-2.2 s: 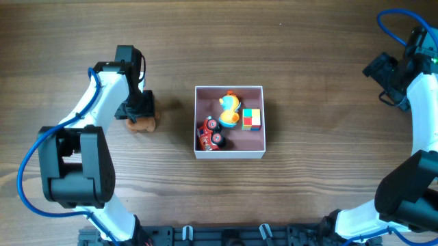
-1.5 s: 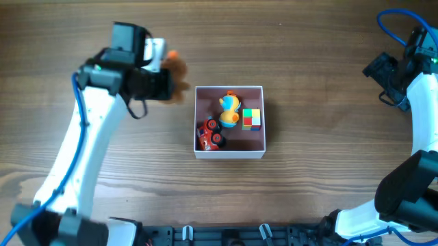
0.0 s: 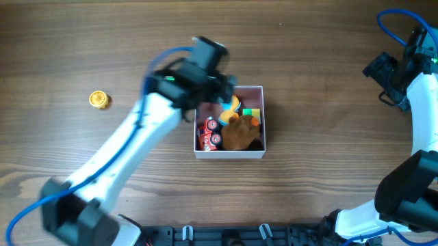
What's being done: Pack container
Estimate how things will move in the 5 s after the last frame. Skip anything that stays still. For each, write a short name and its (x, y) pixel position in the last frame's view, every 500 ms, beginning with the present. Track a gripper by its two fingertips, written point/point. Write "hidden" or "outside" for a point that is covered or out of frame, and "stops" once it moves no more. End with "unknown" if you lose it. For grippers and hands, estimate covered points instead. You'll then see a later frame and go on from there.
robot's left gripper: (199, 83)/(234, 89) (92, 88)/(125, 69) (93, 100)/(121, 82) (82, 92)/(110, 76) (83, 91)/(115, 85) (81, 100)/(111, 93) (87, 101)/(116, 94) (94, 102)/(123, 97) (90, 103)/(120, 97) (94, 102)/(116, 98) (96, 99)/(112, 96)

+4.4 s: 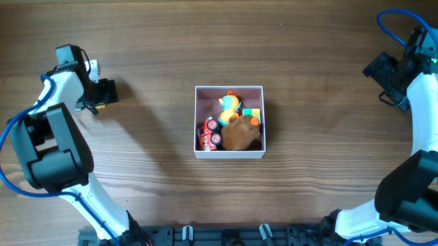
round yellow toy: (100, 100) (103, 100) (103, 100) (151, 104) (199, 108) (208, 109) (208, 112) stops
robot's left gripper: (93, 102)/(117, 98) (96, 99)/(113, 96) (98, 98)/(112, 96) (150, 62)/(167, 65) (224, 86)/(240, 98) (184, 65)/(221, 81) (111, 94)/(159, 99) (177, 102)/(208, 108) (185, 116)/(213, 113) (188, 104)/(217, 107) (168, 92)/(200, 109)

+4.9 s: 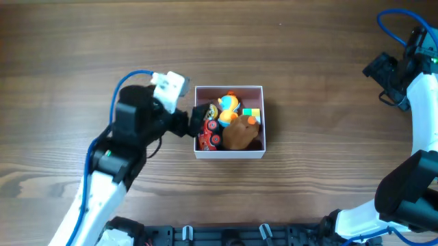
robot's left gripper: (179, 88)/(210, 105) (125, 119)/(162, 130) (125, 128)/(163, 141) (130, 125)/(167, 137) (128, 128)/(164, 137) stops
robot's right gripper: (372, 72)/(397, 97) (372, 72)/(397, 96) (372, 72)/(397, 96) (372, 72)/(397, 96) (372, 72)/(397, 96) (372, 72)/(397, 96) (372, 71)/(397, 96) (373, 59)/(403, 81) (334, 111)/(376, 110) (320, 121)/(358, 119) (313, 126)/(348, 125)

